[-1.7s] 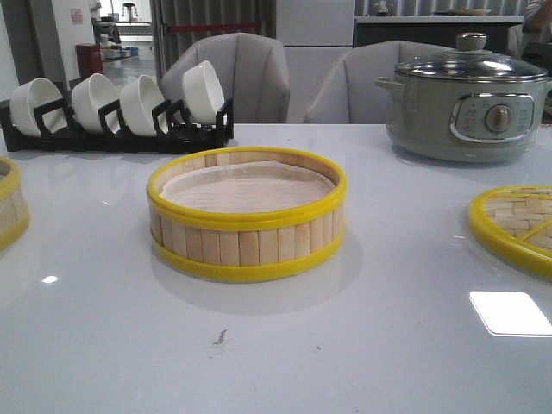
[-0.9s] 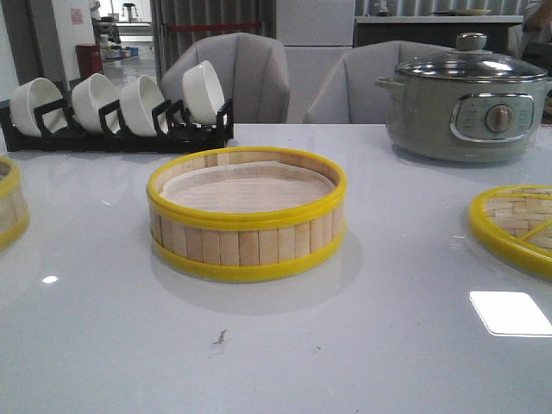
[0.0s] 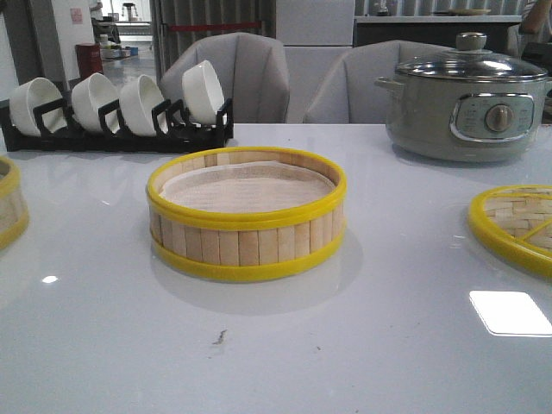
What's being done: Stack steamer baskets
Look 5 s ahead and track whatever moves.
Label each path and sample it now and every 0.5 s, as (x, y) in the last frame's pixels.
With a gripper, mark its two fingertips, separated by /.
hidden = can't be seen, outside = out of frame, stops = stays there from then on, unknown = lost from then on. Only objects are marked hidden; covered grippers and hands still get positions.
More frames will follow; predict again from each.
bamboo steamer basket with yellow rims: (12, 203) (12, 203) (14, 200) (18, 190) (87, 121) (226, 158) (243, 155) (248, 155) (245, 161) stops
left gripper: outside (0, 183)/(16, 186) (2, 191)/(22, 198) (11, 170)/(25, 176) (144, 85)/(161, 90) (301, 133)/(317, 139) (317, 141)/(336, 148) (321, 145)/(341, 152) (316, 153)/(337, 160) (316, 153)/(338, 160) (305, 146)/(342, 158)

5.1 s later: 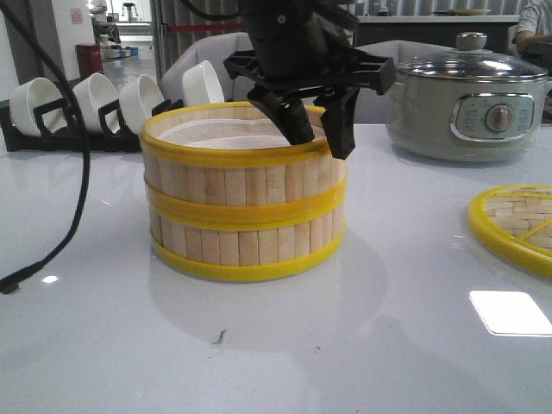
left gripper: (303, 145)/(342, 158) (328, 36)/(360, 38) outside outside outside outside outside outside outside outside outside

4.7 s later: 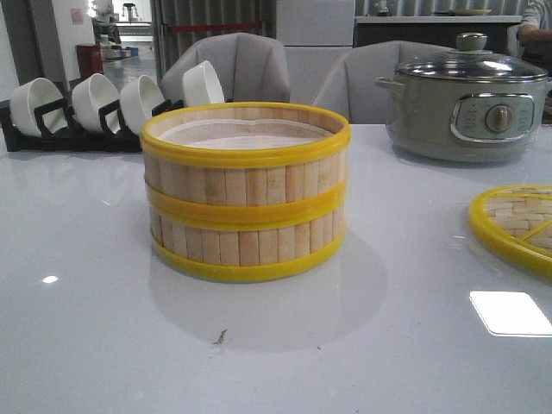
woven steamer lid with yellow rim: (517, 228) (517, 228) (517, 228) (517, 228) (517, 228) (516, 228) (515, 228) (492, 178) (449, 85) (336, 65) (253, 98)
right gripper: outside outside outside outside outside outside outside outside (424, 3)/(448, 3) (331, 24)/(354, 25) (248, 58)/(271, 58)

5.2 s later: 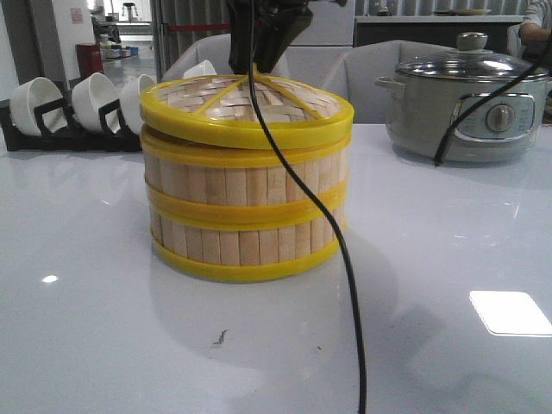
woven steamer lid with yellow rim: (247, 111) (246, 118) (245, 122) stops
right gripper: (241, 72)/(264, 72) (237, 80)/(260, 79) (230, 80)/(259, 79) (221, 73)/(261, 72) outside outside outside outside outside outside outside

